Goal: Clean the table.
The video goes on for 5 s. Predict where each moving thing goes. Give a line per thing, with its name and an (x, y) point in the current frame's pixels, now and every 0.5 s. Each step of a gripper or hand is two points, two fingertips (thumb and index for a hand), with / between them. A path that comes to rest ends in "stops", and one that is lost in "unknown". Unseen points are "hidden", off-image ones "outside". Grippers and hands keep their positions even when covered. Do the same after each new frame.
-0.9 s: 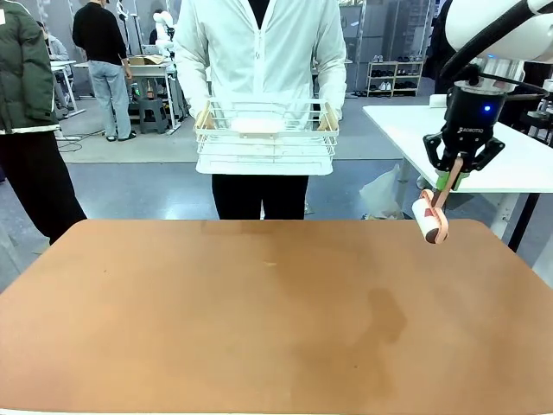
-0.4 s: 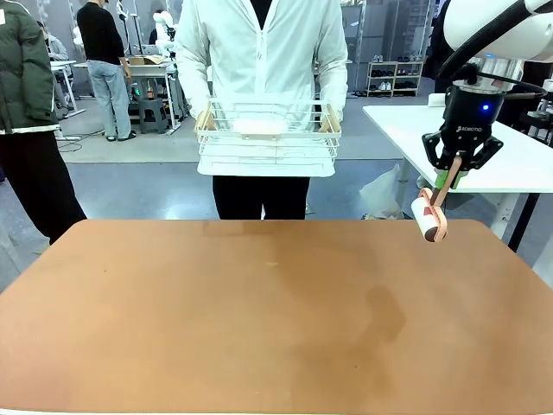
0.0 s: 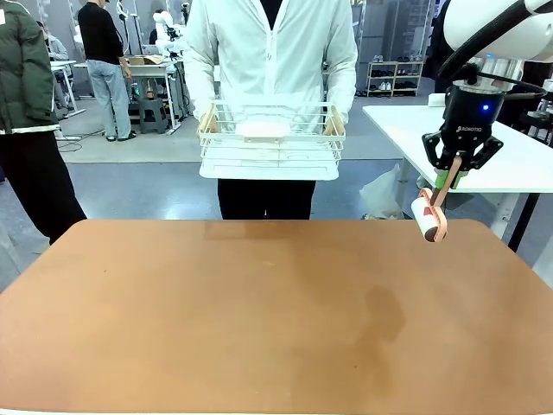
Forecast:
white wire dish rack: (270, 144) (267, 159) (260, 207) (259, 240) stops
pink lint roller: (434, 207) (434, 207) (434, 207) (434, 207) (434, 207) (434, 207) (434, 207) (434, 208) (433, 212) (426, 210) (419, 205)
hand on the left: (209, 116)/(210, 132) (203, 126)/(201, 147) (183, 166)/(176, 188) (175, 194)/(164, 217) (176, 201)/(162, 220) (211, 186)/(207, 198) (223, 188)/(218, 200) (229, 188)/(226, 200) (235, 190)/(232, 203) (227, 191)/(224, 205) (227, 193)/(223, 207)
hand on the right: (334, 118)/(328, 135) (338, 128)/(338, 149) (329, 167)/(351, 180) (336, 195)/(353, 207) (341, 194)/(356, 213) (342, 185)/(348, 198) (345, 191)/(351, 205) (344, 188)/(348, 202) (329, 193)/(332, 206) (327, 193)/(329, 207) (313, 195)/(316, 208)
robot's right gripper: (451, 187)/(440, 187) (451, 187)/(440, 187) (451, 187)/(440, 187) (451, 187)/(440, 187) (451, 187)/(440, 187) (451, 187)/(440, 187) (451, 187)/(440, 187) (451, 187)/(440, 187) (450, 190)/(439, 189) (440, 191)/(431, 187) (427, 190)/(422, 184)

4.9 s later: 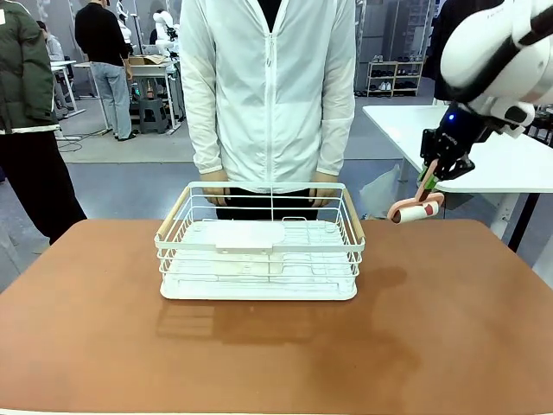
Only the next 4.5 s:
pink lint roller: (418, 201) (421, 223) (420, 236) (419, 244) (420, 247) (423, 258) (424, 265) stops
hand on the left: (228, 193)/(225, 207) (223, 195)/(219, 208) (223, 195)/(219, 209) (222, 196)/(217, 209) stops
robot's right gripper: (428, 186)/(423, 180) (430, 210)/(426, 203) (428, 225)/(425, 219) (427, 232)/(424, 226) (429, 238)/(422, 223) (441, 244)/(424, 220) (455, 245)/(433, 220) stops

